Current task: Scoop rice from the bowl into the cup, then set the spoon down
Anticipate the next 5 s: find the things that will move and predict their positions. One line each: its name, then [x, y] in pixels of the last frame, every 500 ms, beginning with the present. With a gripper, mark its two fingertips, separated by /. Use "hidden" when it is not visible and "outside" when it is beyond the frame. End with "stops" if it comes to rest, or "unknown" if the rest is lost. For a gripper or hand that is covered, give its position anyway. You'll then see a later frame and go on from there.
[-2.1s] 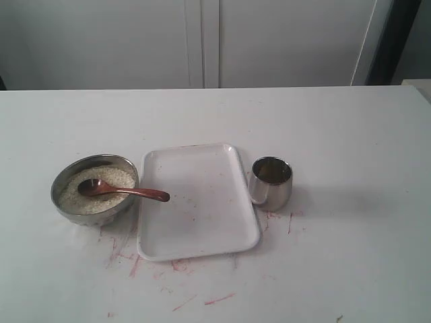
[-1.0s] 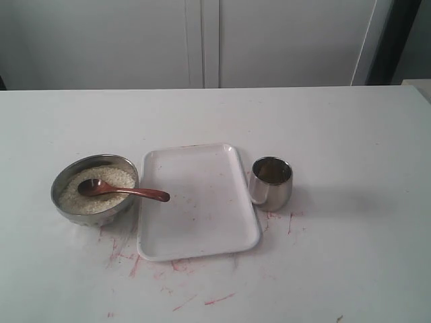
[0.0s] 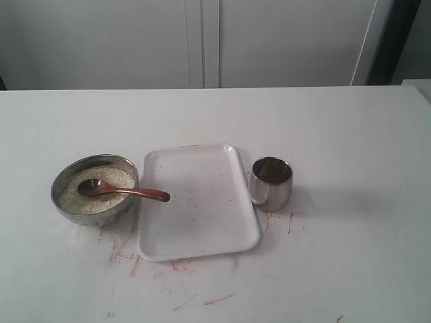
robot's right gripper: outside outside outside outside outside outside outside outside [208, 48]/[208, 48] [147, 143]/[147, 143] [141, 170]/[141, 169]

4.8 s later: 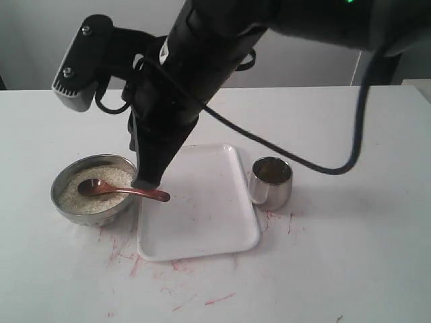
brown wooden spoon: [123, 190] [123, 190] [123, 190] [123, 190] [123, 190] [123, 190] [117, 195] [123, 176] hidden hidden hidden
robot's right gripper: [140, 152]/[140, 152] [142, 206]/[151, 179] [123, 192]/[138, 164] [127, 208]/[141, 181] [143, 213]/[154, 185] [150, 211]/[157, 193] [154, 209]/[158, 198] [164, 182]/[166, 170] [166, 139]/[165, 126] [169, 173]/[167, 161] [163, 183]/[162, 170]

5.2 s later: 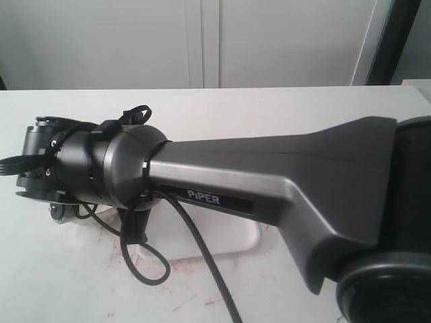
brown wooden spoon: hidden hidden hidden hidden [124, 186] [135, 187] [188, 172] [245, 160] [291, 157] [306, 156] [314, 154]
robot's right gripper: [161, 187]/[161, 175] [158, 196]/[160, 183] [158, 195]/[161, 182] [146, 201]/[150, 189] [156, 199]/[161, 187] [161, 206]/[167, 193] [221, 190]/[227, 178] [303, 191]/[310, 179] [342, 180]/[349, 167] [355, 170]/[361, 156] [365, 166]/[369, 152]

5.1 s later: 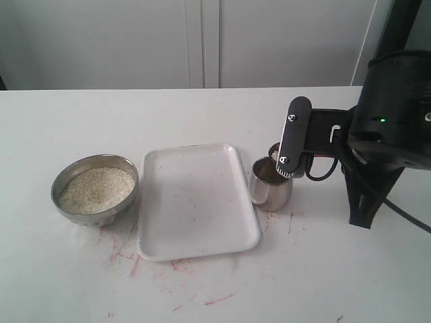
brown wooden spoon: [315, 154] [318, 152] [317, 151] [313, 149] [292, 138] [272, 127] [248, 110] [211, 69] [190, 103] [186, 149] [193, 172]
robot's right gripper: [365, 166]/[368, 152] [368, 154]/[368, 140] [368, 144]/[367, 130] [365, 142]/[362, 128] [350, 125]/[345, 112] [351, 126]/[351, 111] [266, 150]/[277, 141] [219, 111]/[234, 109] [175, 145]/[190, 144] [201, 166]/[215, 164] [199, 196]/[211, 194]

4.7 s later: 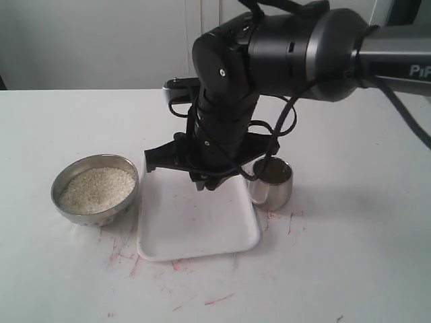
brown wooden spoon: [193, 164] [192, 178] [190, 188] [189, 190] [189, 192] [188, 193] [188, 193] [188, 193] [187, 196] stops
robot's right gripper: [201, 186]/[214, 184] [199, 202]/[211, 199] [196, 209]/[207, 207] [194, 206]/[205, 204] [193, 210]/[205, 207] [195, 216]/[205, 214] [194, 216]/[205, 214] [194, 216]/[205, 214] [189, 218]/[211, 212] [200, 220]/[205, 218] [185, 160]/[185, 160]

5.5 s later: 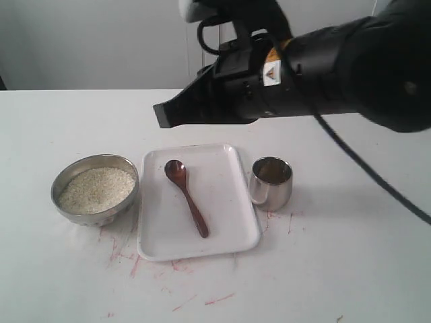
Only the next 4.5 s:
robot's right gripper: [193, 98]/[193, 98] [264, 92]/[264, 92] [367, 124]/[367, 124] outside [392, 225]/[392, 225] [370, 257]/[370, 257] [367, 266]/[367, 266] [367, 266]/[367, 266] [405, 238]/[405, 238] outside

